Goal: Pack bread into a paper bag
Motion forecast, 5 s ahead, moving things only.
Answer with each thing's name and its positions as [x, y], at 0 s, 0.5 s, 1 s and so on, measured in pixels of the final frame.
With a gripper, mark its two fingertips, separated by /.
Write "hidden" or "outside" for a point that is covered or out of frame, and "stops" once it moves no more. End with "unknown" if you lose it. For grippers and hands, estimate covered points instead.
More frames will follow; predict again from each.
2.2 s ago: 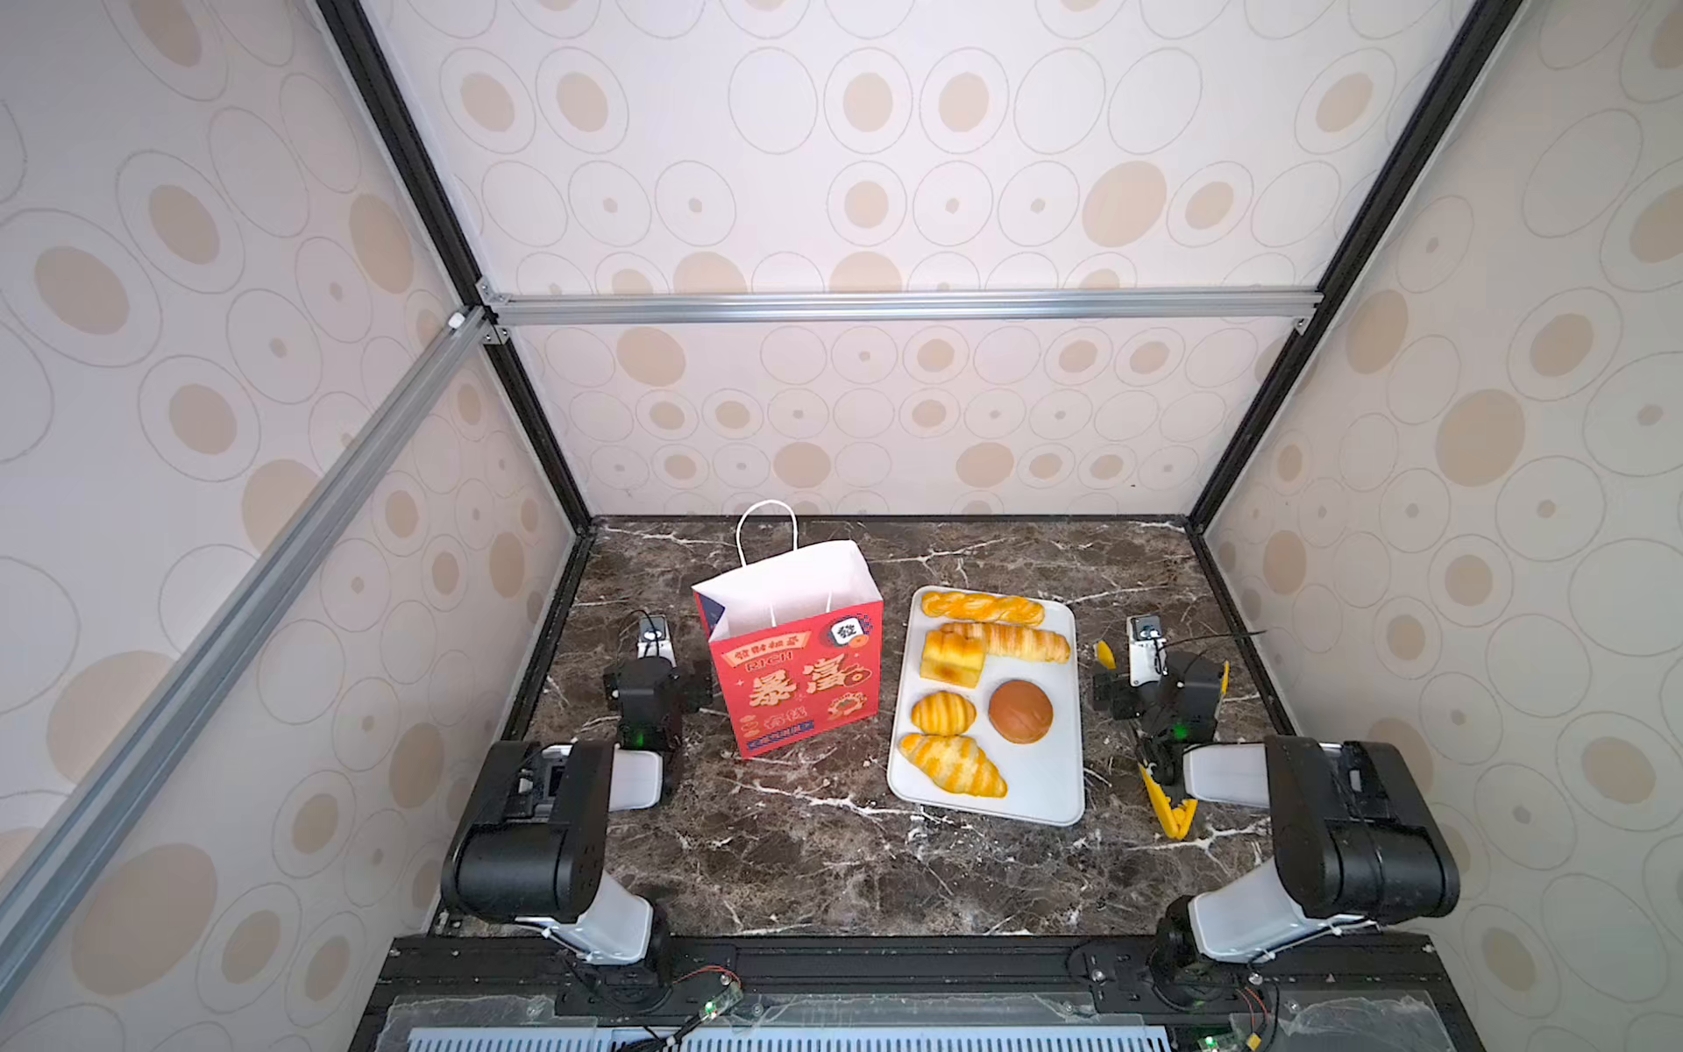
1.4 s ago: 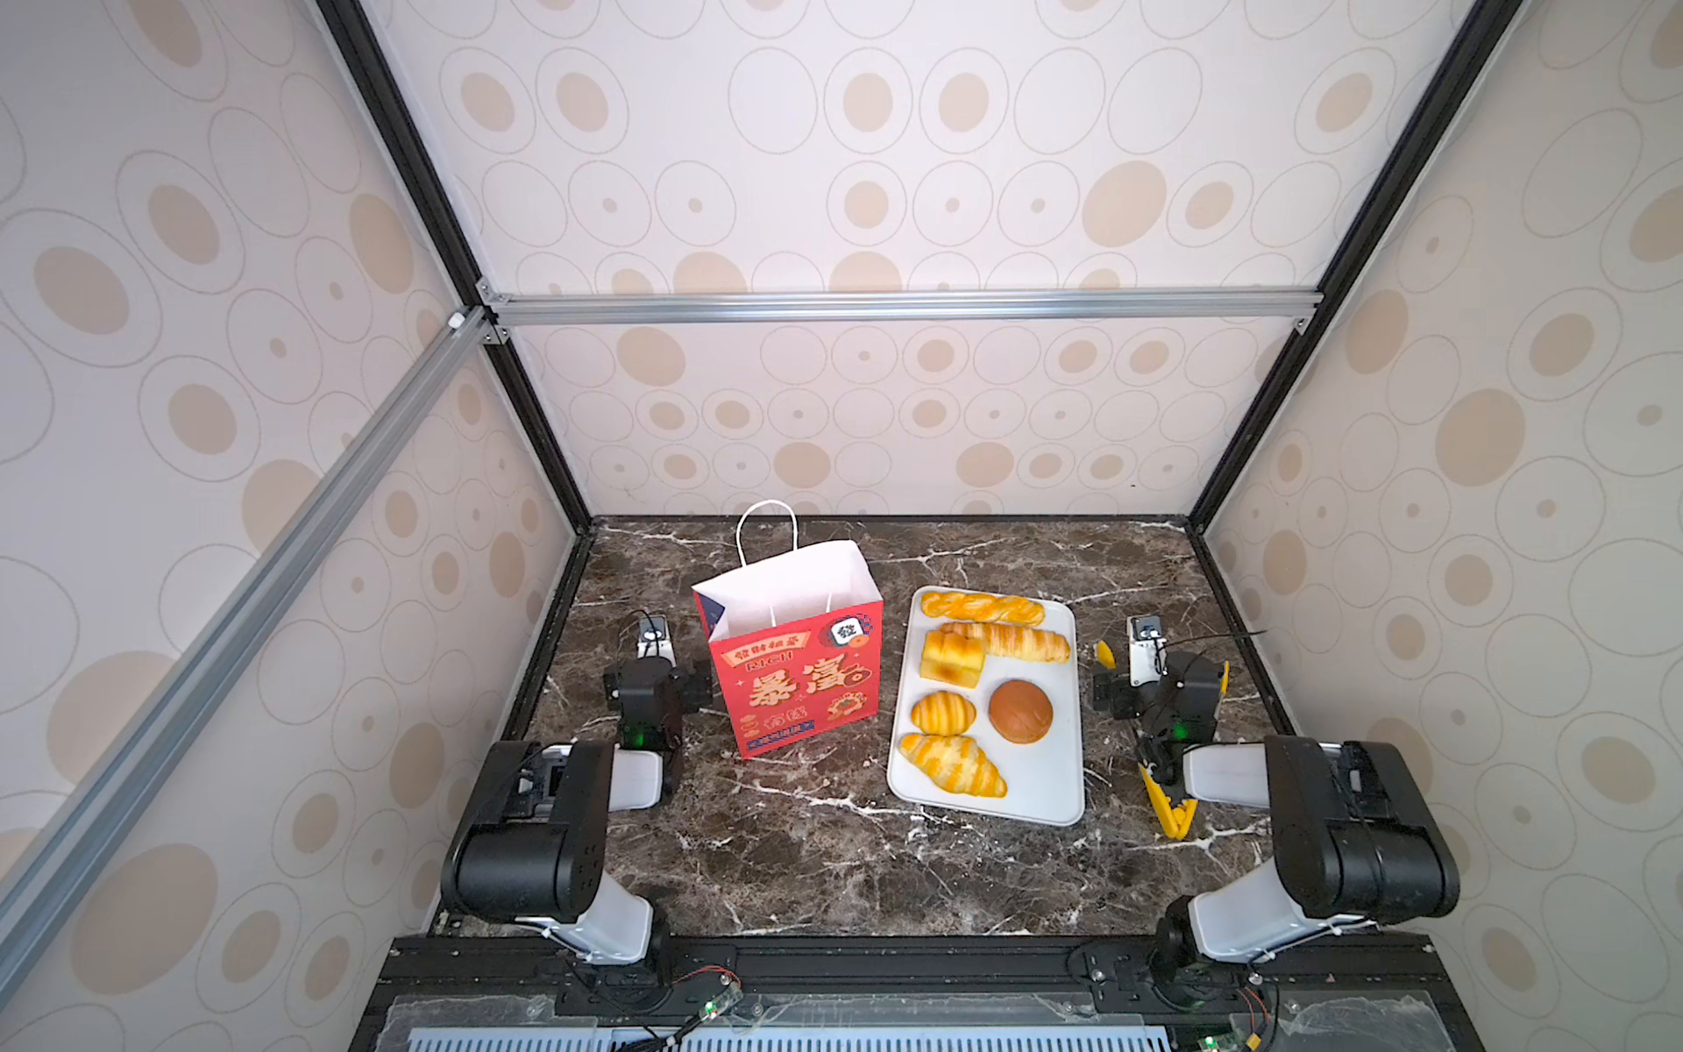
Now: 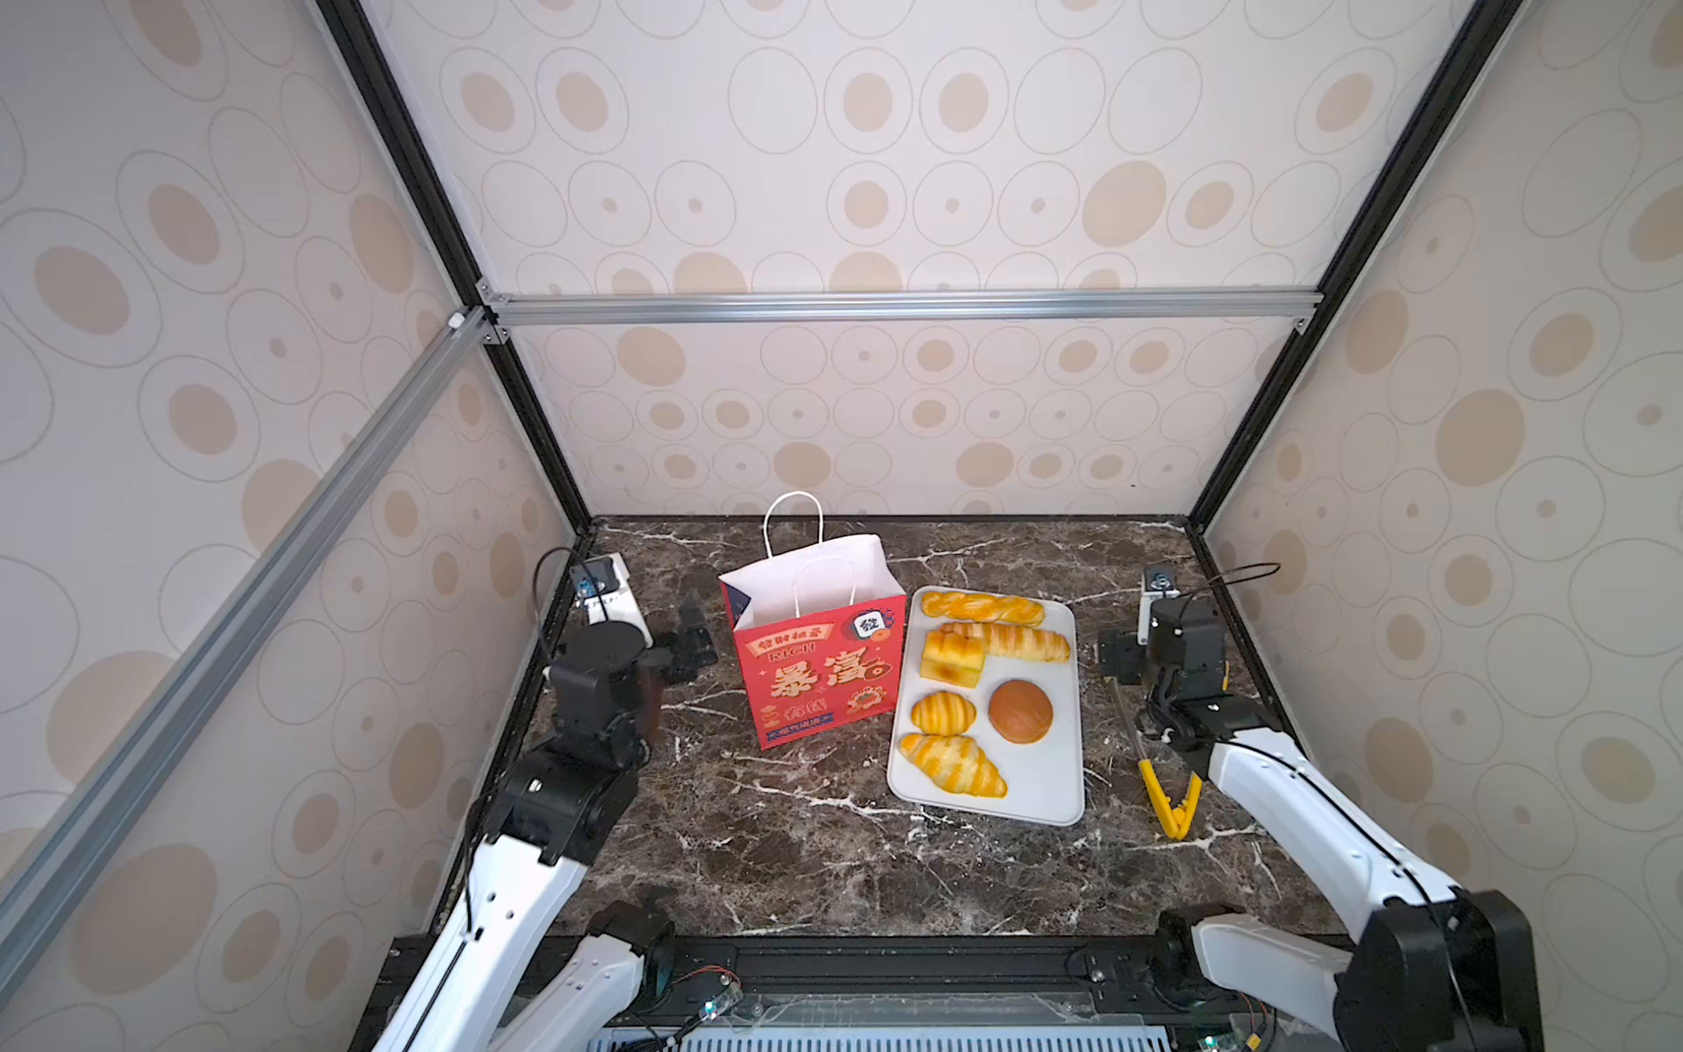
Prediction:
yellow-tipped tongs: [1165, 742] [1165, 742] [1165, 742] [1165, 742] [1162, 739] [1164, 726] [1131, 705] [1068, 693] [1015, 694] [1001, 707] [955, 686]
robot's left gripper: [617, 613]/[695, 593] [653, 671]/[726, 664] [691, 674]/[758, 669] [733, 649]/[803, 657] [734, 648]/[804, 657] [744, 650]/[813, 663] [855, 671]/[916, 718] [897, 626]/[958, 675] [954, 639]/[996, 691] [1000, 662]/[1024, 695] [1019, 687]/[1020, 689]
robot's right gripper: [1114, 631]/[1188, 628] [1156, 726]/[1231, 752] [1121, 776]/[1191, 806] [1120, 762]/[1162, 775] [1114, 726]/[1129, 729] [1121, 712]/[1126, 713] [1128, 624]/[1133, 625] [1024, 688]/[1025, 686] [1006, 708]/[1005, 705] [990, 723]/[990, 719] [989, 731]/[985, 718]

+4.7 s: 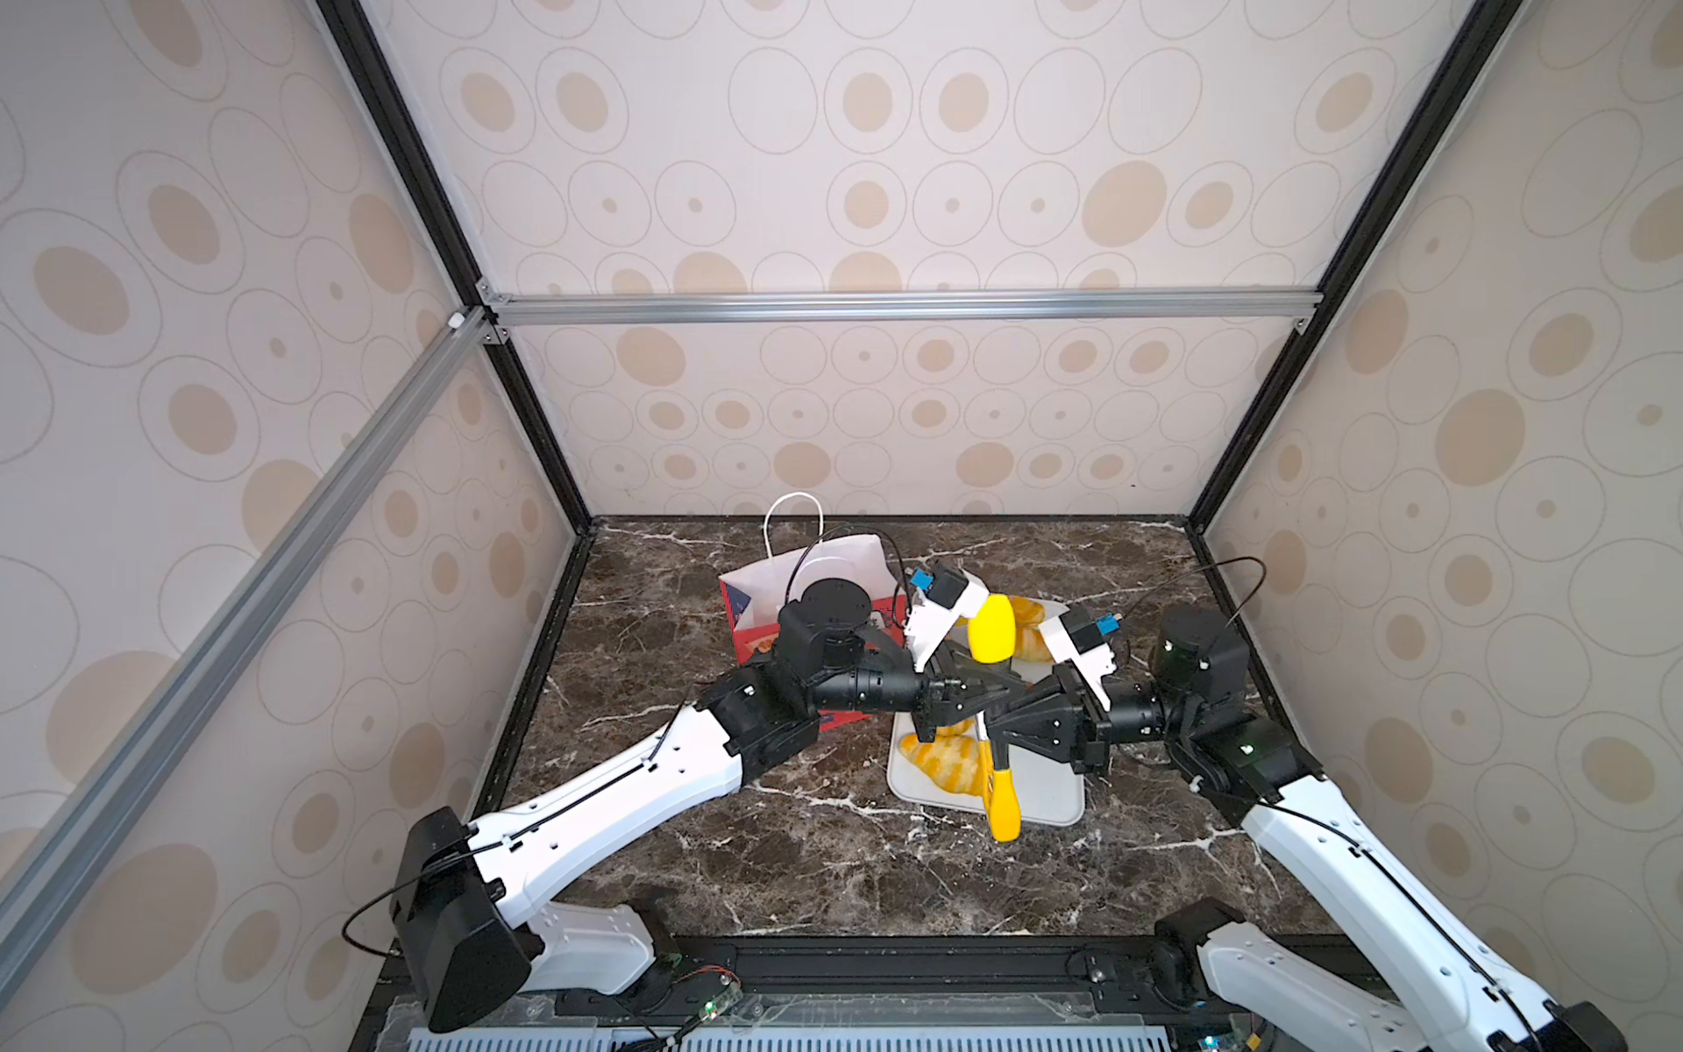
yellow-tipped tongs: [997, 710] [927, 671] [913, 682] [924, 685] [934, 686] [923, 688] [908, 685] [909, 700] [917, 715] [926, 729] [936, 723]
robot's left gripper: [1019, 685]/[1019, 685] [979, 687]/[980, 690] [907, 735]/[907, 740] [930, 729]/[930, 733] [947, 719]/[947, 723] [926, 721]/[926, 725] [914, 702]/[914, 706] [914, 718]/[913, 721] [927, 742]/[927, 746] [933, 741]/[933, 745] [928, 713]/[929, 761]
robot's right gripper: [988, 727]/[987, 723] [1004, 752]/[1004, 687] [992, 756]/[989, 705] [975, 826]/[953, 758] [940, 827]/[923, 761] [911, 822]/[920, 755] [916, 812]/[928, 743] [918, 807]/[930, 736] [908, 804]/[919, 732] [904, 793]/[913, 730] [903, 783]/[913, 732]

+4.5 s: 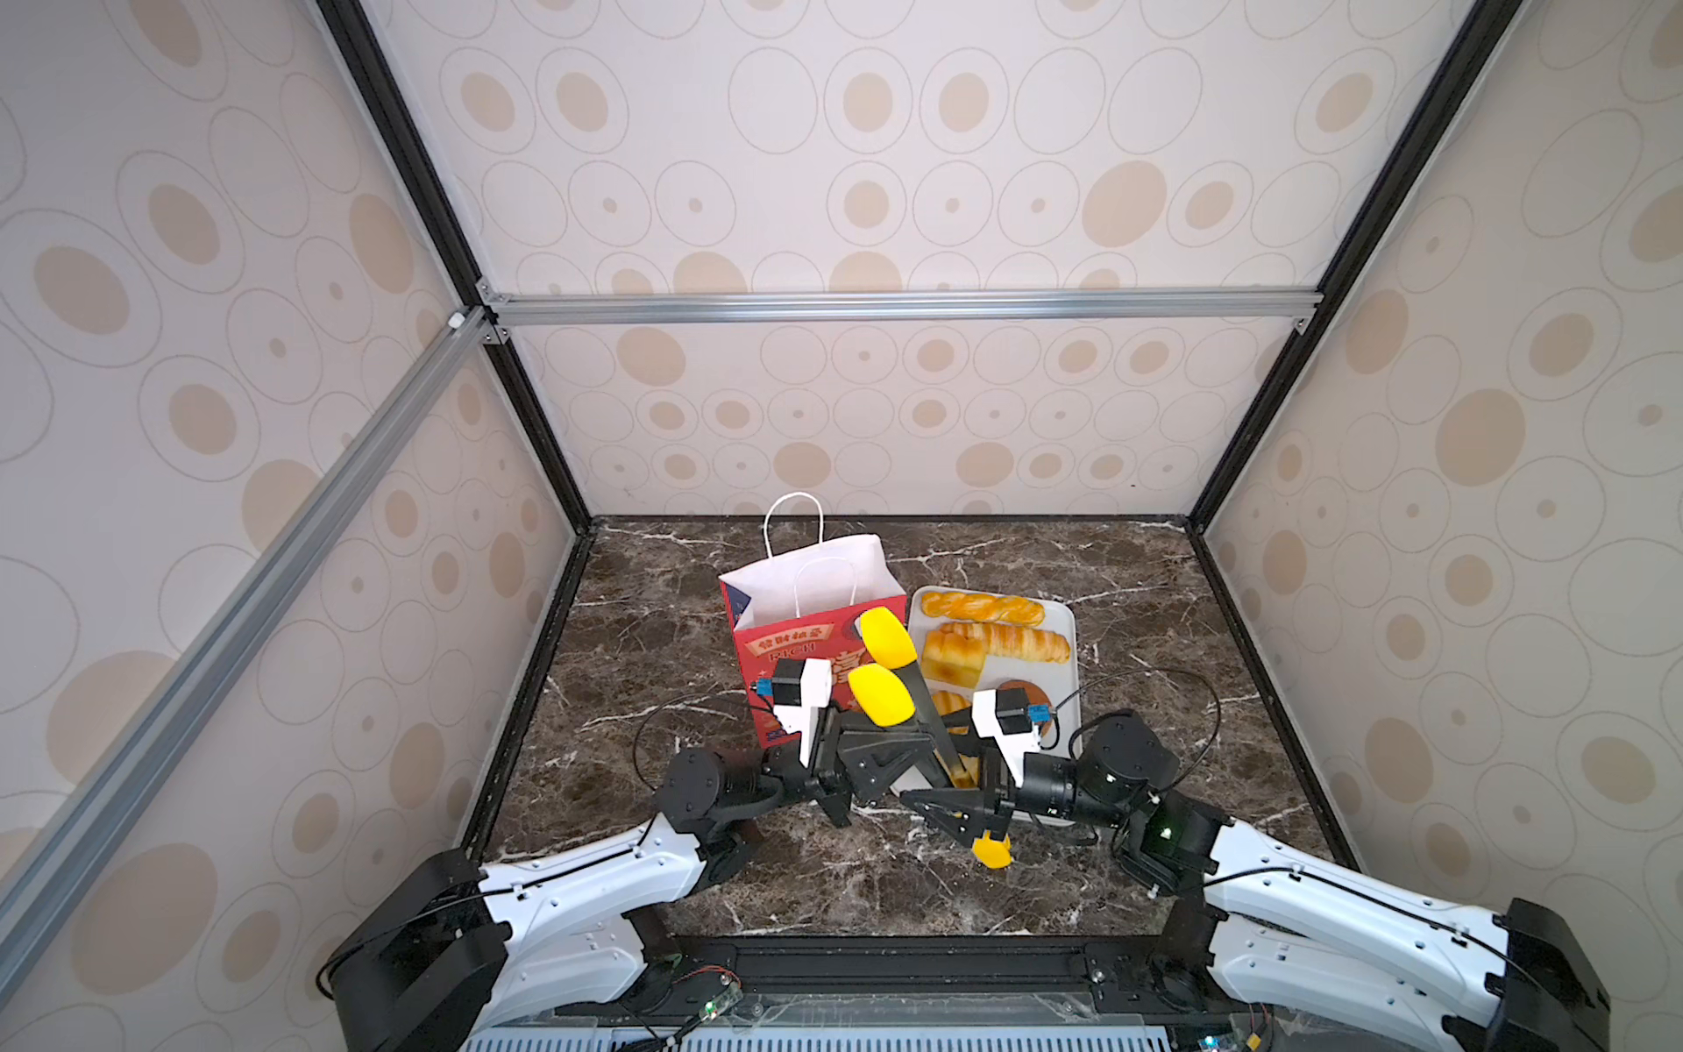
yellow-tipped tongs: [926, 729] [936, 723] [945, 718] [998, 714] [1078, 720] [1041, 735] [1029, 716] [1026, 706] [1040, 638] [1010, 609] [959, 619]
square golden bread: [952, 657] [952, 657] [952, 657] [952, 657] [952, 657] [952, 657] [954, 651] [944, 644] [931, 555] [885, 526] [833, 561]
robot's left gripper: [933, 741]/[933, 745] [928, 713]/[929, 761] [874, 712]/[908, 773] [742, 660]/[818, 674] [649, 624]/[734, 618] [615, 656]/[695, 639] [632, 661]/[711, 646] [635, 662]/[713, 647] [641, 666]/[719, 653] [647, 670]/[723, 658] [655, 671]/[730, 659]
robot's right gripper: [904, 793]/[913, 730] [903, 783]/[913, 732] [912, 782]/[923, 729] [958, 714]/[997, 680] [1060, 729]/[1107, 710] [1015, 757]/[1055, 738] [1005, 737]/[1040, 720] [1005, 735]/[1023, 727] [1036, 643]/[1056, 631] [967, 658]/[983, 641] [944, 637]/[961, 618]

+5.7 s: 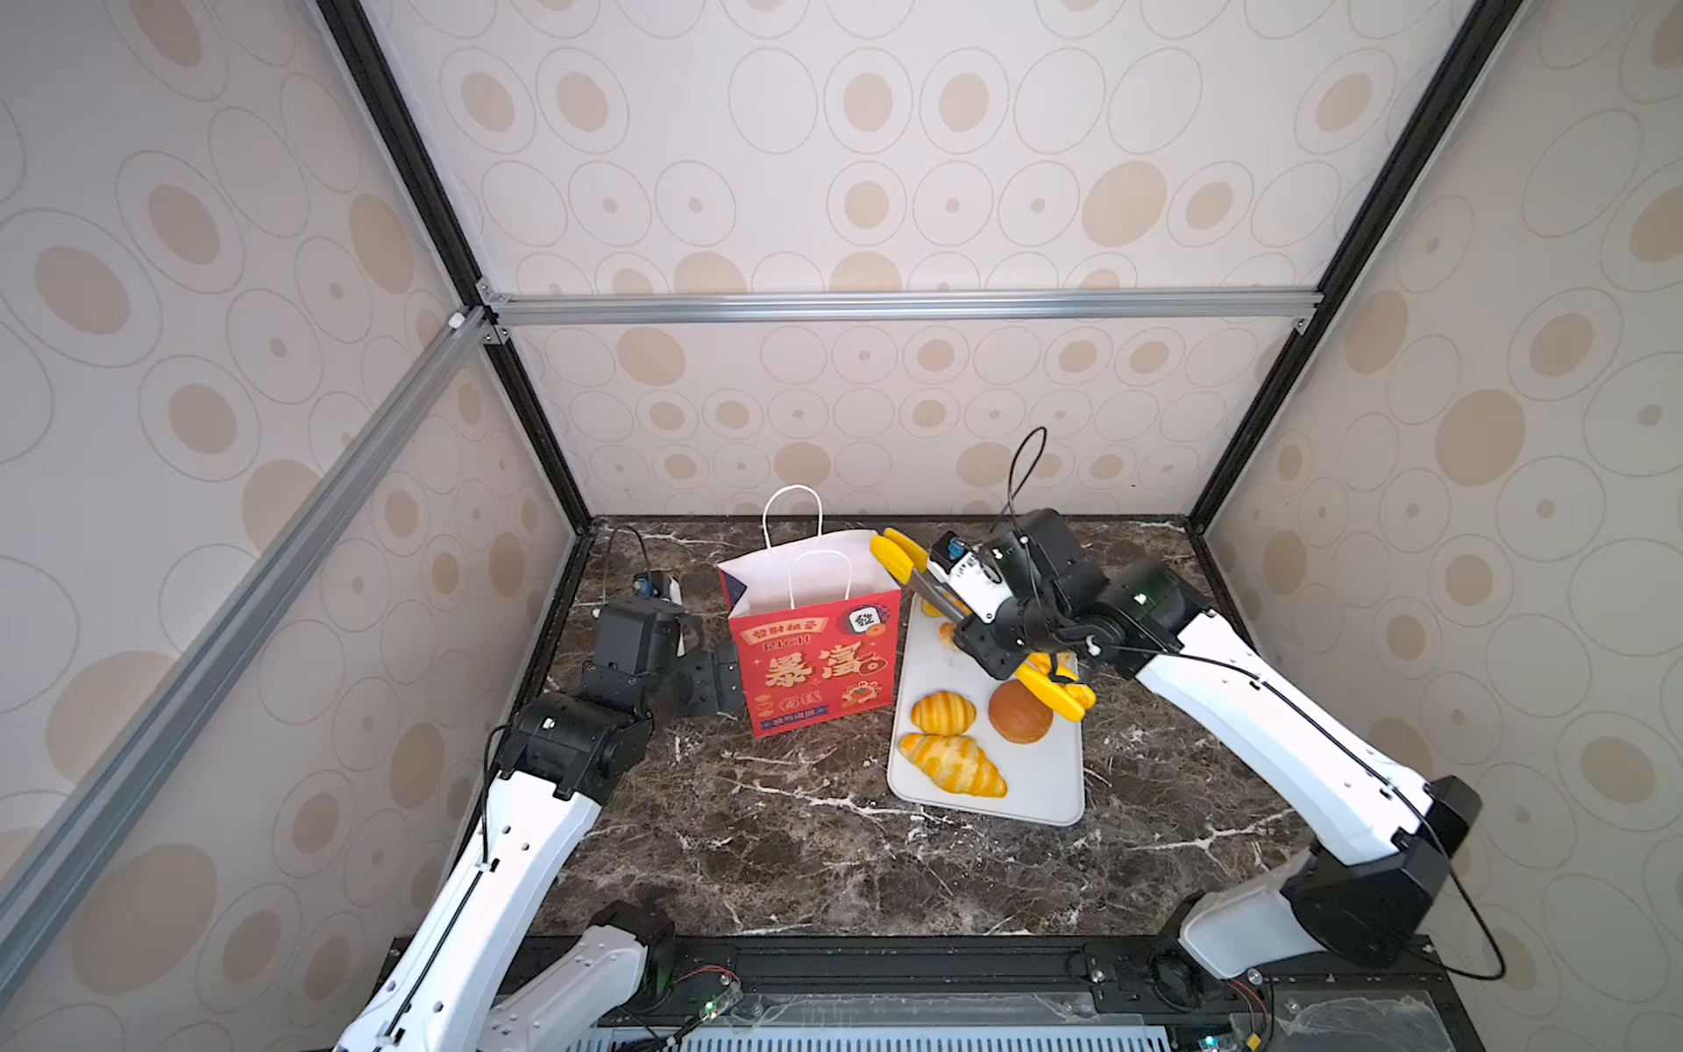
yellow-tipped tongs: [978, 626] [1046, 733] [1046, 781] [1026, 768] [1013, 762] [1018, 768] [1014, 769] [1004, 770] [1002, 775] [1011, 755] [1044, 629]
small striped bread roll: [941, 713] [941, 713] [941, 713] [940, 713] [936, 716] [931, 721] [930, 721] [926, 721] [926, 721] [928, 702] [944, 567]
robot's right gripper: [956, 642]/[979, 618] [1026, 760]/[1055, 737] [1018, 799]/[1053, 776] [999, 786]/[1034, 762] [998, 784]/[1022, 767] [1007, 782]/[1023, 770] [1005, 787]/[1034, 761] [991, 784]/[1015, 757] [1014, 781]/[1028, 763] [1022, 767]/[1035, 750] [1046, 648]/[1062, 632]

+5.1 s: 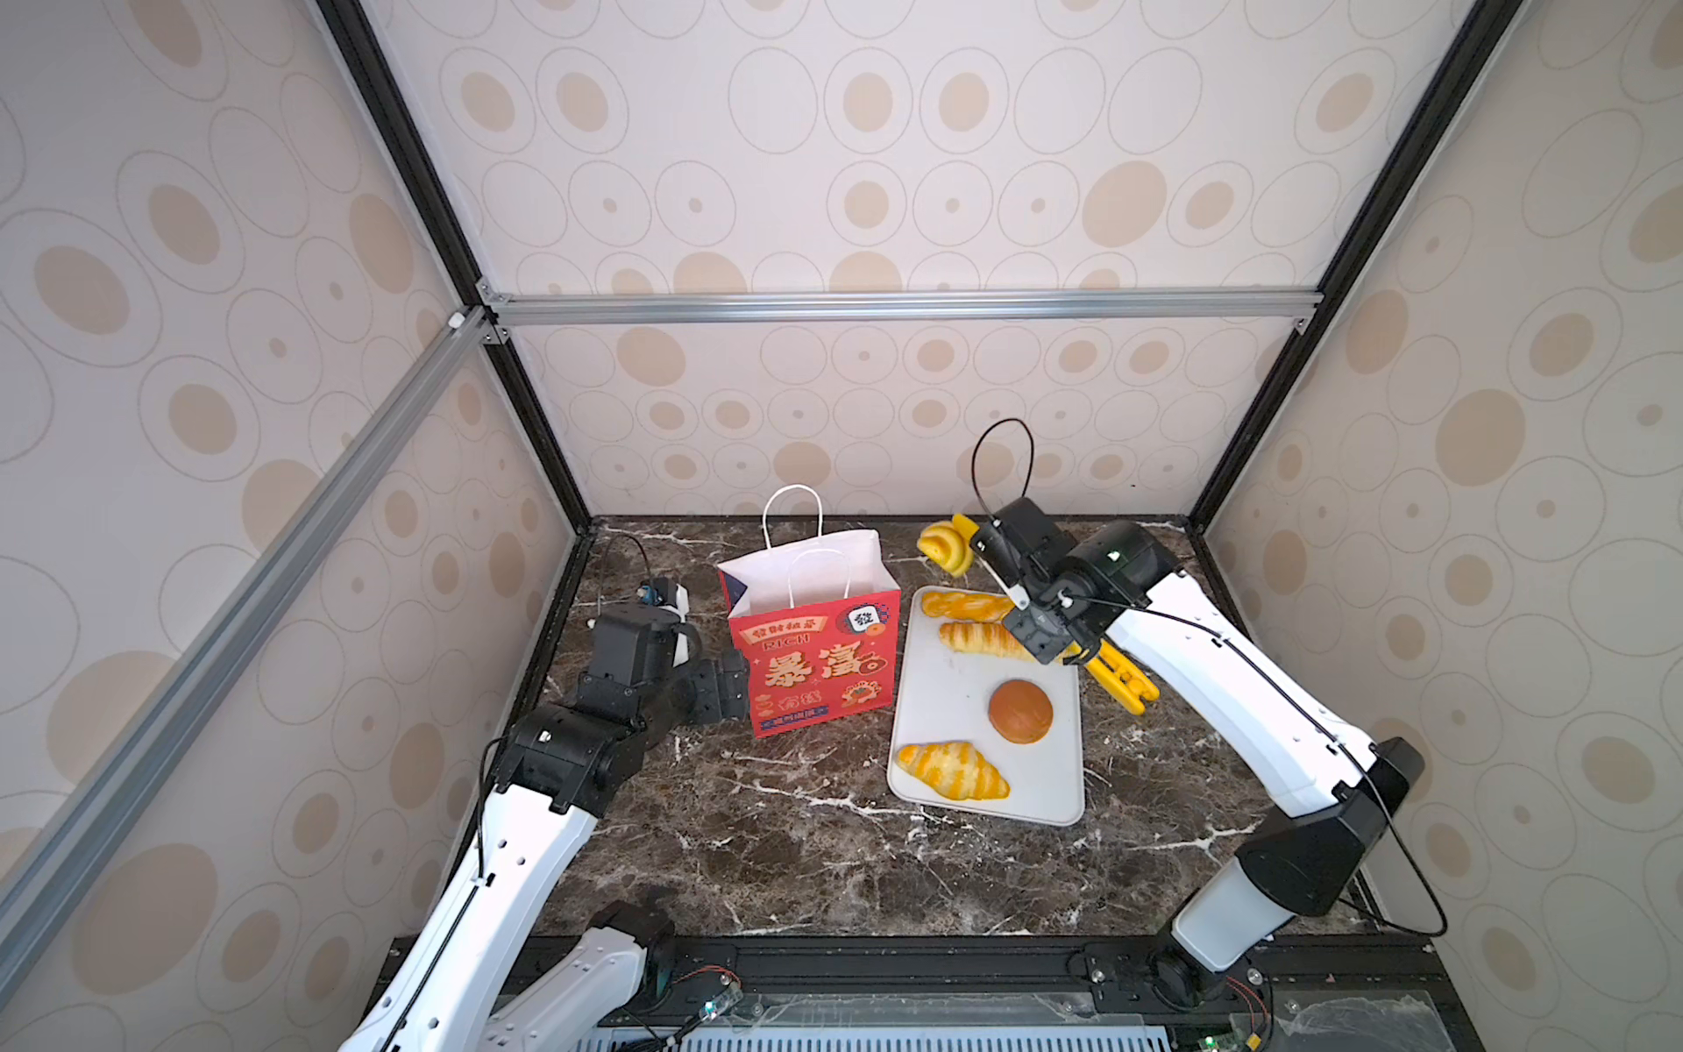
yellow-tipped tongs: [1049, 610] [968, 588] [929, 617] [914, 635] [923, 619] [984, 620] [1065, 759] [1079, 810] [1073, 817] [1075, 820] [1080, 806]
small striped bread roll: [947, 547] [865, 537] [825, 576] [812, 596] [815, 584] hidden hidden hidden hidden hidden hidden
round brown bun: [1020, 710] [1020, 710] [1020, 710] [1020, 710] [1020, 710] [1020, 710] [1020, 710] [1030, 698] [1043, 682] stops
robot's right gripper: [1043, 627]/[1060, 612] [965, 602]/[978, 585] [941, 617]/[953, 599] [925, 652]/[936, 633] [927, 634]/[943, 606] [979, 621]/[990, 605] [1077, 786]/[1089, 773] [1045, 826]/[1064, 812] [1042, 819]/[1066, 805] [1057, 848]/[1128, 827] [1067, 839]/[1142, 838]

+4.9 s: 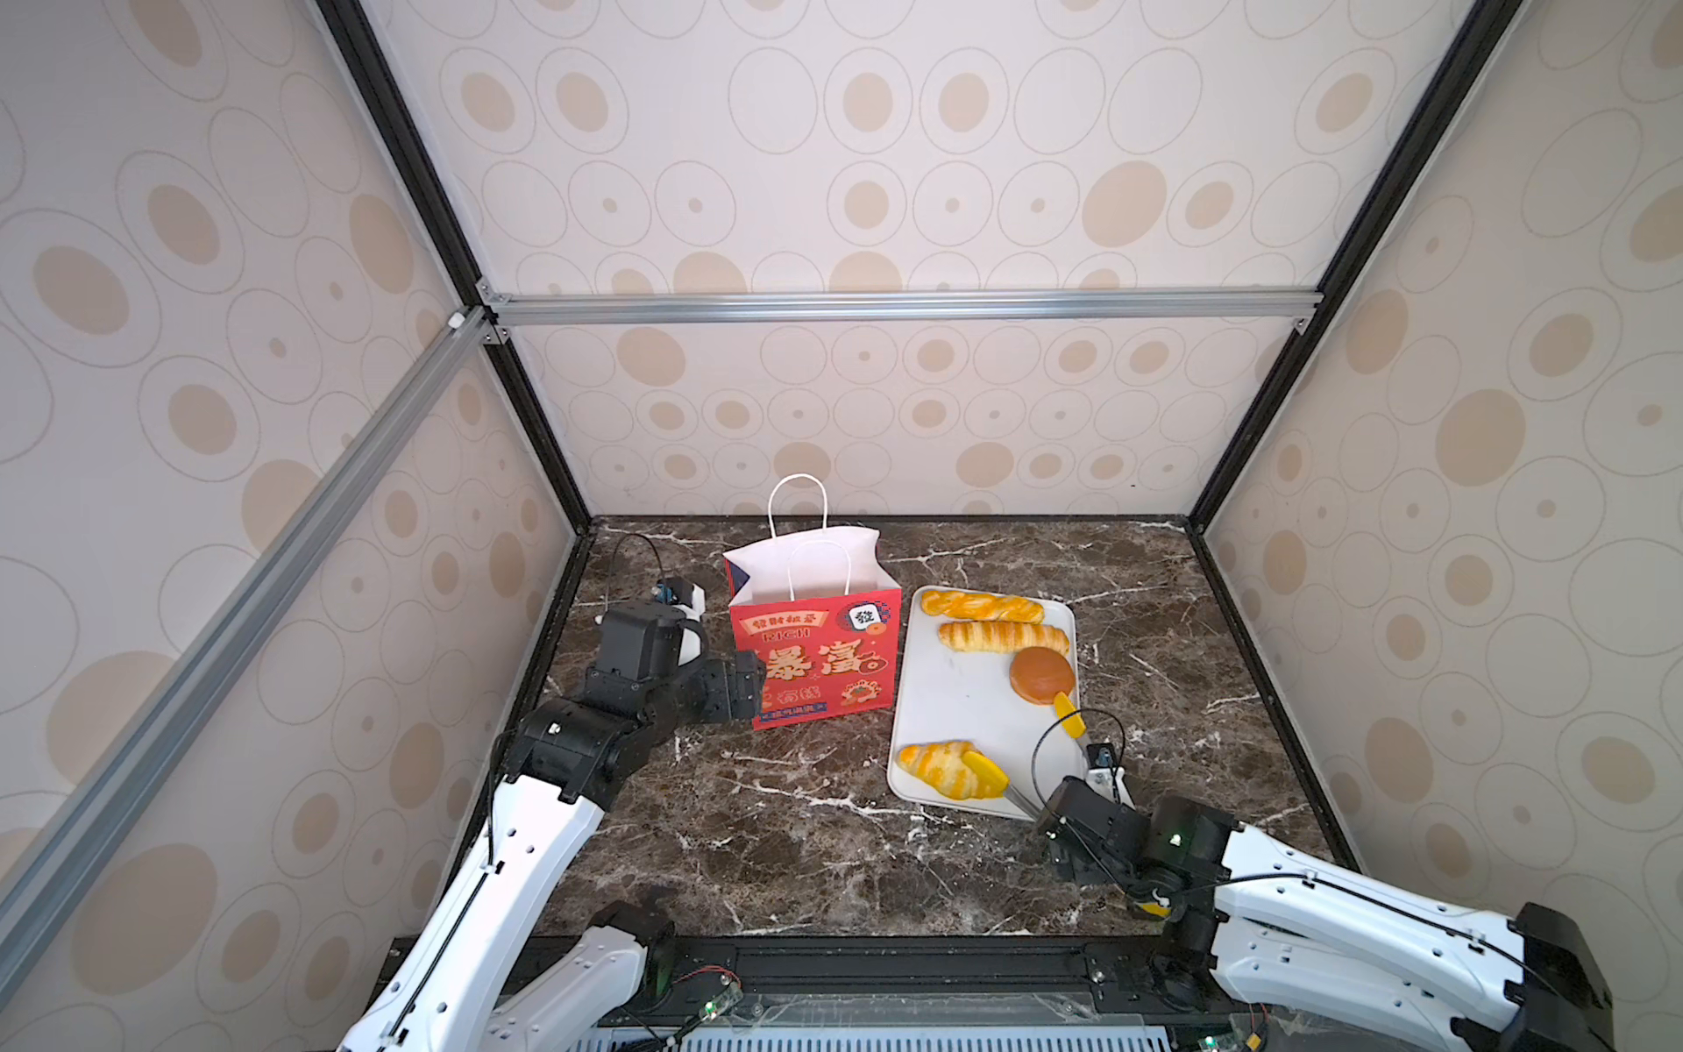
yellow-tipped tongs: [1081, 807] [1082, 798] [1088, 787] [1036, 722] [1012, 698] [997, 702] [997, 702] [997, 702] [997, 707] [1001, 715] [1005, 721]
large croissant: [949, 771] [956, 758] [971, 707] [920, 705] [920, 705] [920, 705] [920, 705] [920, 705] [922, 705] [923, 717] [923, 729]
robot's right gripper: [1063, 841]/[1138, 837] [1076, 843]/[1113, 839] [1058, 828]/[1058, 828] [1013, 752]/[1013, 752] [978, 729]/[978, 729] [983, 740]/[1031, 715] [1000, 805]/[1056, 783] [984, 774]/[1040, 753] [983, 753]/[1037, 732] [1001, 756]/[1036, 741] [1020, 778]/[1052, 760]

